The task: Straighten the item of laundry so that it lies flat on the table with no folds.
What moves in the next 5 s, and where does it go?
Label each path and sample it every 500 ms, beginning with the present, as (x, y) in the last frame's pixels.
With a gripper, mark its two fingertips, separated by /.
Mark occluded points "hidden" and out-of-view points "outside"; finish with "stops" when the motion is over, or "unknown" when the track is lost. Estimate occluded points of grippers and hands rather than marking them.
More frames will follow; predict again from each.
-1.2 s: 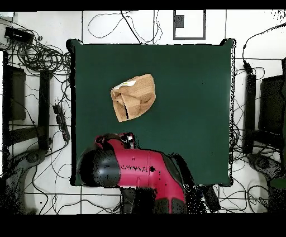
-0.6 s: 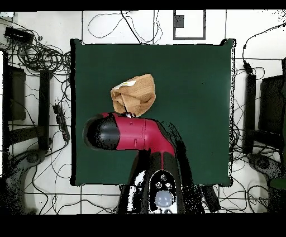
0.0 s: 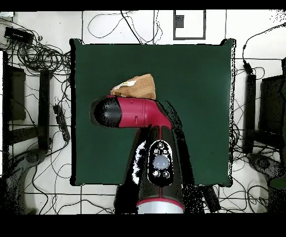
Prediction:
tan towel with white label: (134, 97) (134, 97) (134, 97) (134, 97) (134, 97) (134, 97) (134, 97) (134, 98) (134, 98) (133, 99) (130, 105)
gripper: (119, 102)/(128, 101) (121, 96)/(130, 95) (122, 99)/(131, 98) (125, 101)/(134, 100) (126, 103)/(135, 101) (124, 103)/(133, 102) (124, 107)/(133, 106) (124, 110)/(132, 109) (121, 110)/(128, 109) (124, 110)/(124, 110) (124, 112)/(124, 112)

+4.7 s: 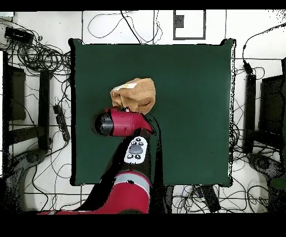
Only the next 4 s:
tan towel with white label: (133, 99) (128, 109) (116, 124) (106, 136) (115, 137) (136, 119) (140, 116) stops
gripper: (124, 110)/(124, 110) (121, 117)/(121, 117) (110, 131)/(110, 131) (97, 143)/(97, 143) (104, 143)/(104, 143) (131, 122)/(131, 122) (132, 120)/(132, 120) (131, 124)/(131, 124) (128, 126)/(128, 126)

